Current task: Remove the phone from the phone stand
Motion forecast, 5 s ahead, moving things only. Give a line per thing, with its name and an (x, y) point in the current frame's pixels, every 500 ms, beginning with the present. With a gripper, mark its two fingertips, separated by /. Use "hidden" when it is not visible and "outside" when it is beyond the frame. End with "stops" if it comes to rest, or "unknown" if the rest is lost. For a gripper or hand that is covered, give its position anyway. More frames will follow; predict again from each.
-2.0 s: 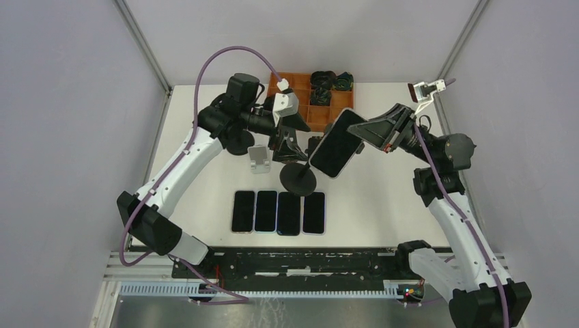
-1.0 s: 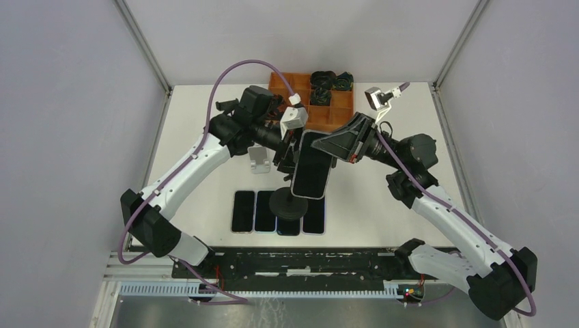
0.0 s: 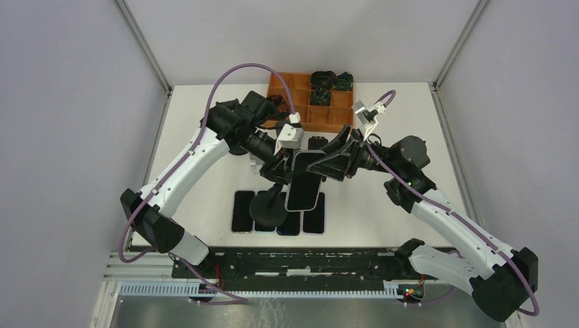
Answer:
black phone with light rim: (305, 180) (304, 185) (301, 188) (300, 190) (311, 172) (322, 153) (336, 181) (339, 203) (337, 210) stops
black round-base clamp phone stand: (280, 197) (278, 201) (281, 204) (283, 205) (278, 204) (272, 204) (269, 203) (269, 202) (269, 201) (272, 198) (273, 198)
robot's left gripper: (301, 178)/(298, 186) (296, 185)/(293, 192) (297, 186)/(293, 194) (296, 188)/(292, 196) (297, 189)/(292, 198) (289, 191)/(285, 200) (286, 190)/(282, 199) (286, 188)/(282, 197) (287, 187)/(283, 196) (289, 183)/(286, 193) (290, 183)/(287, 192)
robot's right gripper: (308, 165)/(307, 157) (300, 173)/(298, 164) (299, 170)/(298, 167) (297, 171)/(297, 168) (307, 168)/(307, 164) (330, 137)/(330, 133) (338, 145)/(340, 144) (336, 188)/(338, 188) (334, 194)/(337, 195) (334, 166)/(349, 166) (321, 164)/(327, 144)

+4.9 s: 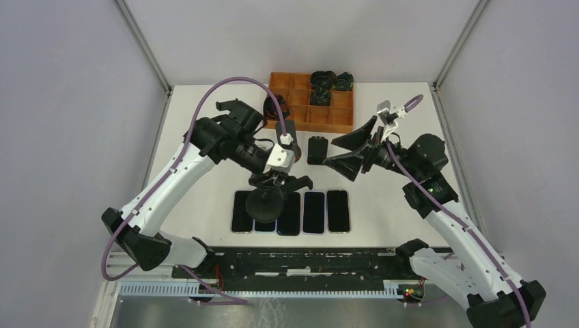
black round-base clamp phone stand: (273, 198) (273, 199) (270, 201) (269, 201) (282, 204) (309, 183) (339, 158) (352, 142) stops
robot's left gripper: (290, 183)/(287, 192) (291, 184)/(287, 193) (288, 187)/(285, 195) (287, 185)/(284, 193) (289, 172)/(281, 199) (274, 134)/(280, 165) (248, 114)/(267, 135) (238, 116)/(259, 133) (240, 119)/(260, 135) (237, 116)/(258, 131) (195, 109)/(219, 118)
robot's right gripper: (324, 159)/(332, 141) (302, 190)/(303, 165) (292, 189)/(292, 178) (290, 192)/(291, 180) (291, 190)/(292, 183) (316, 165)/(320, 160) (341, 137)/(349, 133) (350, 121)/(357, 119) (348, 123)/(355, 121) (345, 121)/(367, 113) (371, 111)/(399, 105)

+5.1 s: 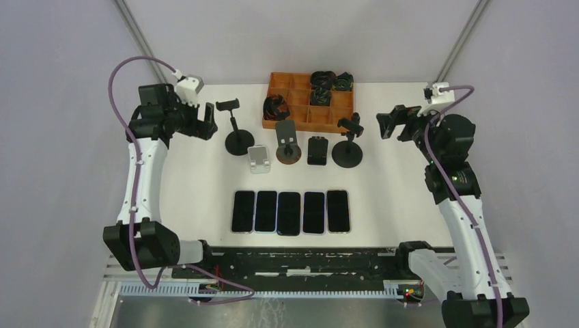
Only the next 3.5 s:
robot's left gripper: (194, 119)/(217, 127) (190, 151)/(212, 156) (206, 163)/(227, 165) (214, 154)/(235, 158) stops
robot's right gripper: (379, 114)/(407, 110) (406, 148)/(433, 158) (414, 176)/(438, 188) (413, 162)/(438, 175) (399, 158)/(426, 164) stops

